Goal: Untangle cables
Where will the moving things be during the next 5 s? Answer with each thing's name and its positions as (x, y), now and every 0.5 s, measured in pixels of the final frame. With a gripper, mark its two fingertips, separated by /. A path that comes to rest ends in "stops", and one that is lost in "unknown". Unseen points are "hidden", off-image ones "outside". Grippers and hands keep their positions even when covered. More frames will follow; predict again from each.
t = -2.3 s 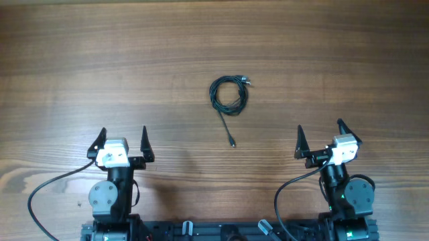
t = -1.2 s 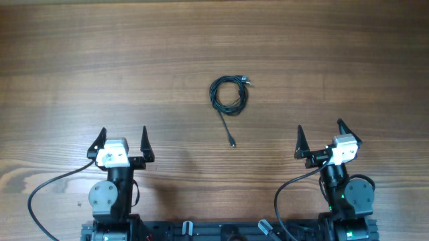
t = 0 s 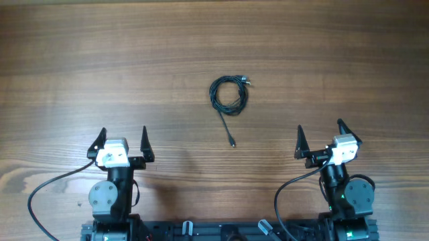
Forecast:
robot's left gripper: (106, 128)/(143, 127) (106, 128)/(143, 127) (106, 128)/(143, 127) (104, 127)/(142, 125) (107, 129)/(143, 126) (90, 124)/(131, 121) (82, 80)/(128, 79) (96, 38)/(138, 39) (106, 39)/(146, 44) (110, 39)/(149, 44) (111, 38)/(150, 44)

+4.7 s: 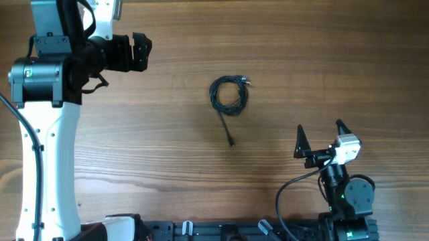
robot's left gripper: (111, 39)/(150, 44) (111, 38)/(150, 43) (112, 40)/(151, 46) (112, 43)/(151, 48) (112, 45)/(151, 50) (112, 44)/(151, 48) (112, 45)/(151, 48) (113, 43)/(150, 46) (113, 39)/(151, 42) (157, 35)/(189, 43) (185, 44)/(208, 57)
robot's right gripper: (300, 126)/(336, 121) (296, 127)/(328, 121) (309, 131)/(344, 128) (342, 129)/(387, 127) (356, 70)/(410, 70) (322, 37)/(370, 35) (303, 39)/(344, 34) (303, 40)/(344, 35) (303, 36)/(344, 29) (301, 21)/(343, 13) (300, 10)/(342, 0)

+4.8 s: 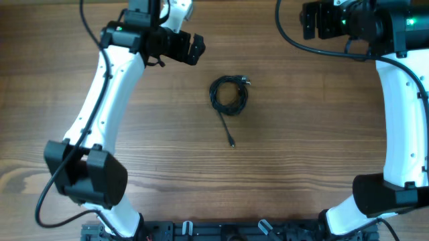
black cable bundle: (229, 98) (229, 98) (229, 98) (229, 98) (229, 98) (228, 98) (228, 98) (228, 97) (227, 96) (225, 94) (222, 91)
robot's left gripper: (176, 37)/(205, 49) (198, 54)/(218, 68) (204, 62)/(222, 74) (210, 70)/(223, 80) (218, 83)/(230, 93) (212, 80)/(224, 90) (215, 83)/(219, 86) (218, 83)/(218, 83) (217, 82)/(217, 82) (215, 70)/(215, 70) (212, 60)/(212, 60)
robot's right gripper: (300, 16)/(341, 7) (301, 8)/(343, 2) (296, 22)/(334, 21) (292, 33)/(328, 34) (292, 34)/(328, 34) (292, 35)/(328, 35) (292, 35)/(327, 36) (291, 36)/(327, 37) (292, 39)/(328, 41) (290, 53)/(325, 57) (267, 80)/(296, 83)

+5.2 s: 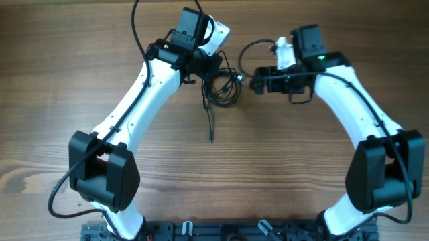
robot's left gripper: (212, 61)/(212, 61) (208, 62)/(208, 62) (207, 63)/(207, 63) stops
robot's right gripper: (250, 85)/(276, 85) (231, 83)/(254, 84) (232, 76)/(253, 82) (234, 69)/(251, 77) (233, 67)/(249, 75) (229, 60)/(248, 71) (240, 54)/(258, 68) (235, 62)/(251, 75) (234, 65)/(245, 77) (221, 68)/(229, 76) (224, 71)/(224, 71)

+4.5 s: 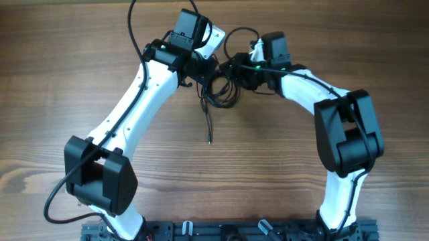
black cable bundle: (221, 91) (221, 91) (221, 91) (221, 91) (221, 91) (221, 91) (227, 84) (253, 57) (263, 51) (262, 61) (262, 77)
robot's left gripper: (205, 65)/(205, 65) (205, 65)/(205, 65) (205, 65)/(205, 65) (205, 65)/(205, 65) (205, 65)/(205, 65) (205, 65)/(205, 65) (205, 65)/(205, 65) (202, 64)/(202, 64) (178, 57)/(178, 57) (147, 53)/(147, 53) (153, 53)/(154, 53)
robot's right gripper: (221, 68)/(229, 76) (224, 71)/(224, 71) (226, 67)/(229, 69) (232, 64)/(235, 67) (232, 67)/(234, 70) (230, 69)/(231, 70) (242, 56)/(242, 57) (284, 29)/(284, 30) (317, 29)/(317, 29) (322, 36)/(322, 36) (319, 66)/(320, 66)

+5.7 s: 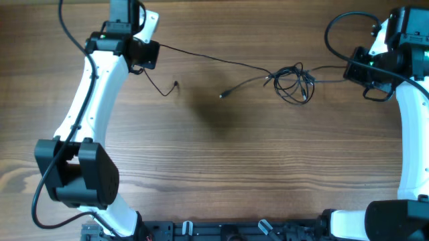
black cable bundle: (278, 80) (265, 84) (252, 89) (249, 88) (247, 90) (246, 92) (246, 93) stops
robot's left gripper: (145, 52)/(145, 52) (138, 46)/(138, 46) (144, 46)/(144, 46) (145, 46)/(145, 46) (152, 47)/(152, 47) stops
robot's right gripper: (353, 72)/(353, 72) (318, 69)/(318, 69) (293, 75)/(294, 75) (279, 62)/(279, 62) (241, 65)/(250, 65) (248, 70)/(277, 72) (263, 87)/(278, 90) (252, 93)/(271, 94) (249, 102)/(267, 103) (245, 103)/(263, 105) (249, 109)/(265, 112)

